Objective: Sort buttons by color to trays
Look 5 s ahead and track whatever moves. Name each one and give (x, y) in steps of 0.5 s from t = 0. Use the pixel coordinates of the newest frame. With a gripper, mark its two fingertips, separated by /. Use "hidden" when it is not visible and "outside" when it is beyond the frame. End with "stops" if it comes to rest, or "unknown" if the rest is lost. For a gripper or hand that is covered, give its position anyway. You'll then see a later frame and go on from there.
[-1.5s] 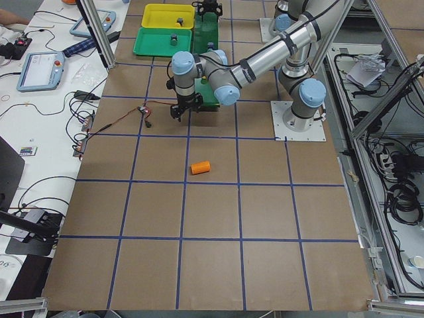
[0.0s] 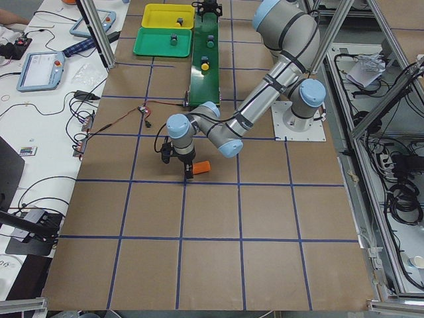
orange cylinder: (201, 168) (199, 159) (196, 150) (196, 129) (197, 96) (198, 65) (201, 70) (204, 74) (206, 77) (205, 74) (204, 72)
yellow push button: (205, 64) (205, 61) (205, 59) (205, 57) (205, 55) (205, 53) hidden hidden hidden hidden (206, 42)
green push button: (211, 41) (211, 39) (211, 37) hidden hidden hidden hidden hidden hidden hidden (178, 20)
robot's left gripper: (192, 177)/(191, 160) (198, 174)/(197, 159) (197, 167)/(197, 158) (187, 126)/(191, 118) (187, 82)/(194, 77) (192, 65)/(201, 64) (200, 72)/(209, 72) (203, 75)/(212, 75) (198, 69)/(213, 70) (190, 55)/(207, 53) (182, 53)/(197, 48)
robot's right gripper: (217, 24)/(203, 23) (217, 24)/(204, 24) (217, 24)/(204, 24) (217, 25)/(204, 25) (217, 26)/(204, 26) (217, 26)/(204, 26) (217, 28)/(204, 27) (215, 28)/(205, 28) (207, 23)/(201, 23) (187, 17)/(181, 16) (181, 25)/(175, 24)

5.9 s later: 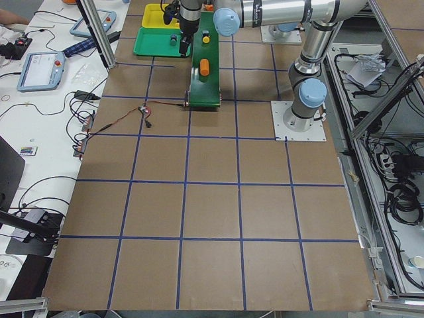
orange cylinder: (205, 67) (205, 65) (205, 63) (205, 60) (205, 58) (205, 56) (205, 54) (205, 51) (205, 48) (205, 46) (205, 44)
yellow push button: (206, 37) (206, 35) (206, 34) (206, 32) (206, 29) hidden hidden hidden (182, 9) (181, 14) (180, 16)
robot's left gripper: (183, 58)/(189, 44) (194, 50)/(197, 36) (206, 48)/(208, 35) (208, 48)/(210, 35) (203, 48)/(204, 35) (203, 49)/(203, 35) (202, 46)/(203, 33) stops
robot's right gripper: (195, 14)/(181, 14) (210, 17)/(196, 17) (213, 22)/(199, 21) (213, 22)/(199, 22) (213, 23)/(199, 22) (213, 23)/(200, 22) (212, 25)/(201, 24) (206, 22)/(200, 21) (186, 12)/(180, 11) (183, 14)/(176, 13) (190, 9)/(176, 8)

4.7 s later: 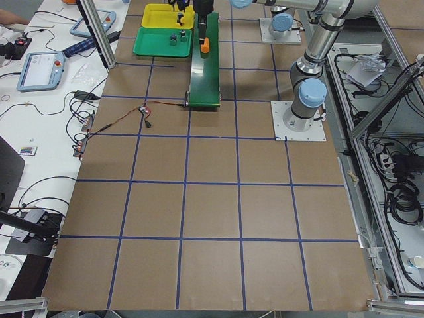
orange cylinder: (205, 45) (205, 43) (205, 41) (205, 39) (205, 37) (205, 35) hidden (205, 30) (205, 29) (205, 27) (205, 24)
robot's left gripper: (202, 45)/(202, 31) (204, 46)/(203, 34) (203, 48)/(203, 35) (203, 48)/(202, 35) (201, 48)/(201, 36) (203, 48)/(202, 36) (205, 47)/(204, 35) (208, 49)/(208, 37) stops
robot's right gripper: (185, 13)/(175, 12) (193, 7)/(179, 6) (203, 3)/(189, 3) outside outside outside outside outside outside outside outside

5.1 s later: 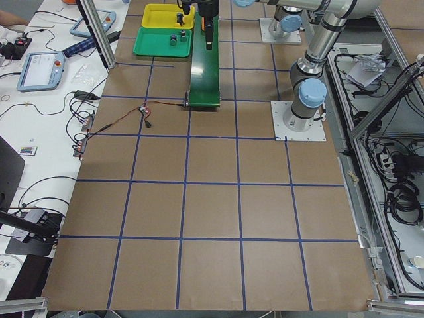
orange cylinder: (205, 24) (205, 22) (205, 20) (205, 18) (205, 17) (205, 15) (205, 13) (206, 12) (207, 10) stops
robot's left gripper: (209, 50)/(208, 38) (209, 50)/(208, 38) (209, 50)/(209, 38) (209, 50)/(208, 38) (210, 49)/(209, 37) (210, 49)/(209, 37) (210, 49)/(209, 37) (205, 48)/(205, 36) (201, 41)/(201, 27) stops

